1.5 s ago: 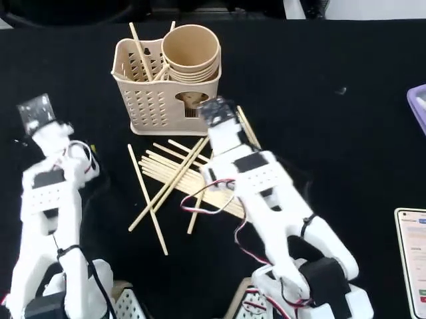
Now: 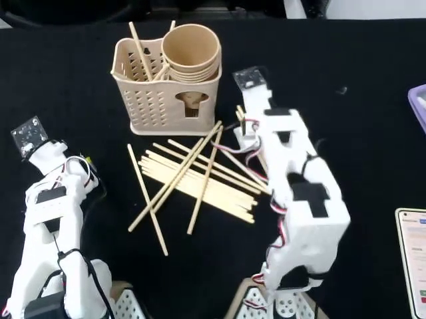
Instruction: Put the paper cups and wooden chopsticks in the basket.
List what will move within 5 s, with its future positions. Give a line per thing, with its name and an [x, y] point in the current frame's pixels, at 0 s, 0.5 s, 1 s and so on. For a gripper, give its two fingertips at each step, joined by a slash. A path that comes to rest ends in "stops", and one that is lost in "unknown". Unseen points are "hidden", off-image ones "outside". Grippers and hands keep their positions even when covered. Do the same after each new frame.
wooden chopstick: [260, 153] [266, 145] [272, 138] [272, 138] [274, 138] [283, 124] [292, 106] [282, 86] [191, 55] [133, 37] [138, 45]
wooden chopstick: [258, 157] [264, 155] [270, 153] [272, 153] [275, 148] [284, 133] [294, 116] [284, 96] [193, 61] [136, 40] [140, 49]
wooden chopstick: [256, 179] [257, 183] [259, 187] stops
right gripper: [248, 138]/[257, 134] [255, 134]/[265, 132] [263, 131]/[273, 129] [264, 128]/[276, 125] [268, 123]/[275, 121] [277, 110]/[284, 108] [288, 95]/[295, 93] [277, 74]/[284, 72] [181, 28]/[189, 27] [118, 0]/[126, 0] [126, 19]/[136, 15]

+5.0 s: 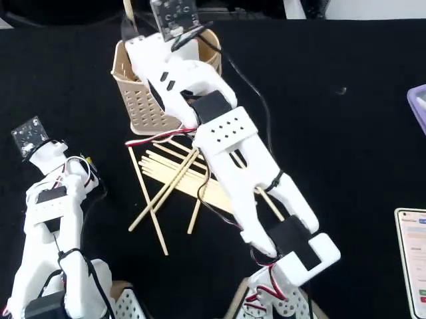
wooden chopstick: [138, 45] [137, 55] [135, 65] [135, 66] [135, 66] [135, 66] [134, 66] stops
wooden chopstick: [140, 49] [139, 55] [137, 61] [136, 62] [136, 62] [136, 62] [136, 62] stops
wooden chopstick: [260, 188] [260, 188] [260, 188] [260, 188] [260, 188] [259, 188] [257, 186] [251, 177] [251, 174] [254, 173] [256, 173]
wooden chopstick: [206, 179] [206, 179] [206, 179] [206, 179] [206, 179] [206, 179] [206, 179] [207, 180] [213, 183] [236, 178] [258, 172]
wooden chopstick: [187, 167] [187, 167] [187, 167] [190, 168] [194, 170] [198, 172] [197, 171] [194, 169] stops
wooden chopstick: [206, 168] [206, 168] [206, 168] [206, 168] [206, 168] [206, 168] [206, 168] [207, 170] [209, 179] [215, 182] [220, 185]
right gripper: [126, 19]/[136, 15] [154, 81]/[166, 77] [181, 144]/[197, 138] [186, 159]/[206, 156] [186, 163]/[209, 162] [188, 165]/[214, 167] [196, 161]/[220, 166] [195, 158]/[216, 162] [206, 164]/[216, 166] [230, 169]/[237, 167] [253, 173]/[258, 168]

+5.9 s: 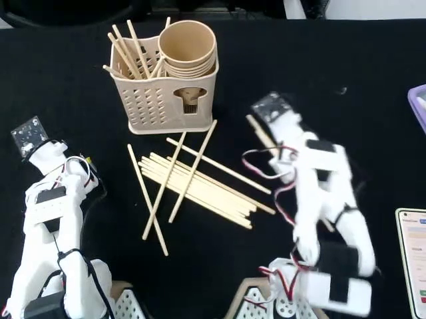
wooden chopstick: [290, 173] [307, 183] [310, 183] [314, 184] [315, 184] [310, 185] [303, 173] [303, 173] [304, 173] stops
wooden chopstick: [294, 181] [310, 189] [313, 186] [315, 183] [317, 180] [317, 179] [310, 177] [308, 170] [308, 165] [311, 164] [313, 163]
right gripper: [284, 169]/[289, 165] [300, 174]/[307, 171] [295, 161]/[304, 157] [290, 148]/[301, 143] [287, 138]/[298, 131] [285, 136]/[298, 128] [274, 141]/[288, 132] [274, 144]/[285, 136] [275, 142]/[284, 135] [278, 139]/[288, 132] [284, 137]/[290, 132]

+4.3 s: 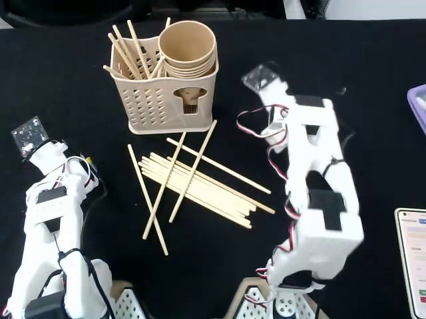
wooden chopstick: [306, 173] [306, 172] [307, 162] [308, 147] [251, 122] [169, 63] [137, 37] [128, 30] [133, 47] [132, 63] [132, 63]
wooden chopstick: [310, 164] [312, 164] [313, 159] [313, 153] [254, 128] [172, 68] [140, 40] [131, 33] [134, 47] [132, 60] [132, 60]
left gripper: [73, 178]/[81, 172] [73, 178]/[81, 172] [73, 178]/[81, 172] [73, 178]/[81, 172] [73, 178]/[81, 172] [73, 178]/[81, 172] [73, 178]/[81, 172] [73, 178]/[81, 172] [73, 178]/[81, 172] [76, 178]/[84, 173] [85, 179]/[93, 175]
right gripper: [276, 140]/[287, 132] [281, 138]/[289, 132] [284, 129]/[291, 125] [286, 117]/[292, 113] [220, 82]/[228, 77] [147, 24]/[160, 19] [115, 4]/[126, 2] [108, 1]/[118, 0] [121, 7]/[136, 3] [150, 37]/[170, 27] [202, 86]/[222, 78]

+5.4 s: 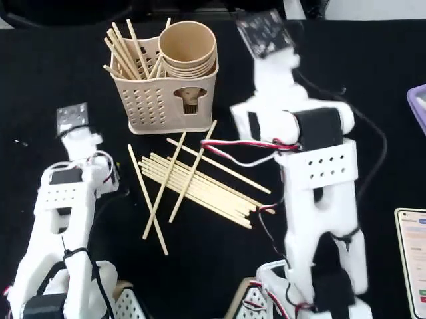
wooden chopstick: [193, 171] [193, 171] [193, 171] [193, 171] [193, 171] [193, 171] [184, 180] [169, 185] [158, 190] [174, 204] [183, 210]
left gripper: [95, 171]/[105, 169] [133, 189]/[153, 194] [159, 195]/[185, 206] [161, 191]/[186, 201] [160, 190]/[182, 200] [157, 189]/[181, 200] [151, 193]/[167, 203] [144, 198]/[155, 204] [140, 201]/[148, 206] [139, 199]/[149, 204] [144, 205]/[151, 210]
right gripper: [252, 120]/[270, 114] [278, 153]/[293, 152] [292, 169]/[304, 171] [293, 162]/[304, 164] [299, 158]/[310, 161] [304, 156]/[315, 159] stops

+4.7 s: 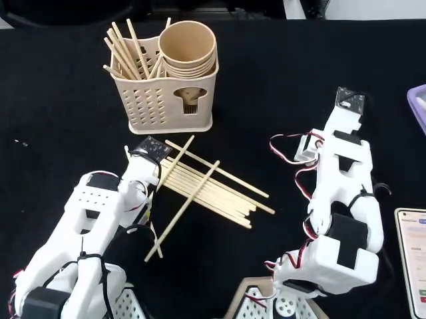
wooden chopstick: [162, 183] [174, 189] [172, 188] [176, 192] [176, 192] [177, 191] [176, 191] [172, 192] [168, 194] [166, 192] [167, 190]
wooden chopstick: [183, 210] [183, 210] [183, 210] [183, 210] [183, 210] [181, 207] [178, 204] [175, 202] [172, 199] stops
left gripper: [138, 198]/[148, 203] [147, 210]/[153, 215] [146, 205]/[156, 211] [153, 209]/[169, 221] [154, 211]/[177, 226] [153, 206]/[174, 219] [152, 203]/[171, 214] [153, 205]/[166, 213] [153, 206]/[162, 212] stops

